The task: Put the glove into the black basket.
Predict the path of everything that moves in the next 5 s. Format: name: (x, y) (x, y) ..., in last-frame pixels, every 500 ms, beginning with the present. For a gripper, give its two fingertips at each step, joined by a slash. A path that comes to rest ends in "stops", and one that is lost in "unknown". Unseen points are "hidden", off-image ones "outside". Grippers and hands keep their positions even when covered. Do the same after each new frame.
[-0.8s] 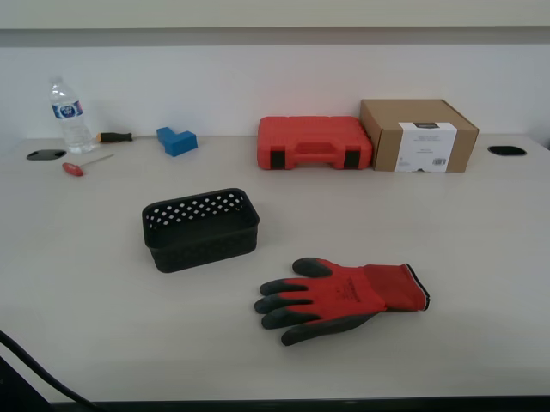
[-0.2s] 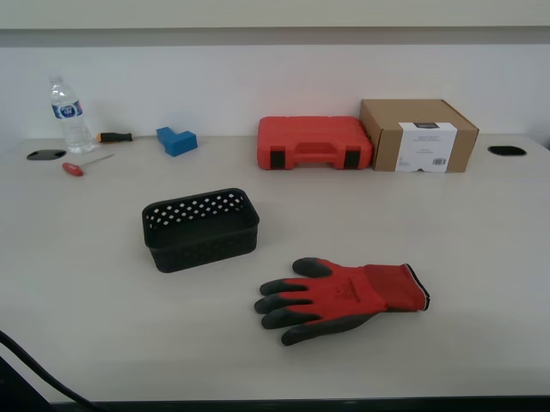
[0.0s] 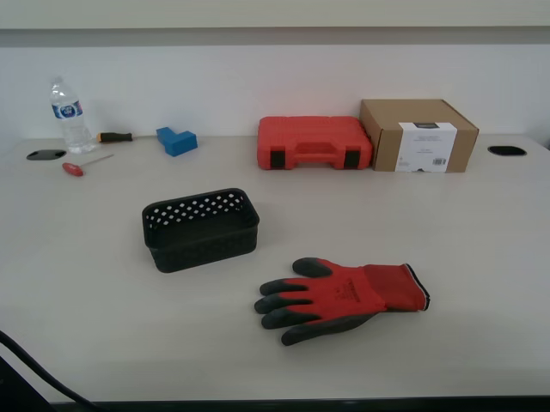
red and black work glove: (339, 298) (339, 298) (339, 298) (339, 298) (339, 298) (339, 298) (339, 298) (339, 298) (345, 298) (350, 298) (355, 292)
robot's right gripper: outside outside outside outside (482, 43)/(482, 43) (388, 154)/(388, 154) (354, 234)/(354, 234) (350, 262)/(350, 262) (343, 272)/(352, 269) (344, 300)/(361, 288) (352, 308)/(352, 307)

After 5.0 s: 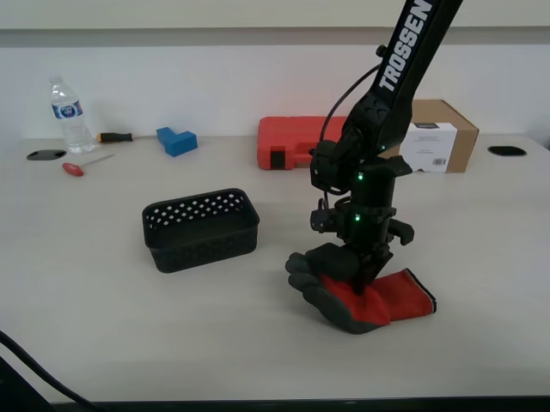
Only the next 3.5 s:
red and black work glove: (358, 294) (300, 257) (242, 220) (210, 206) (203, 211) (204, 216) stops
robot's right gripper: (352, 308)/(353, 308) (320, 220)/(320, 220) (244, 147)/(244, 147) (206, 186)/(206, 186) (202, 190)/(208, 188) (199, 191)/(211, 188) (197, 139)/(210, 137) (196, 137)/(208, 135)

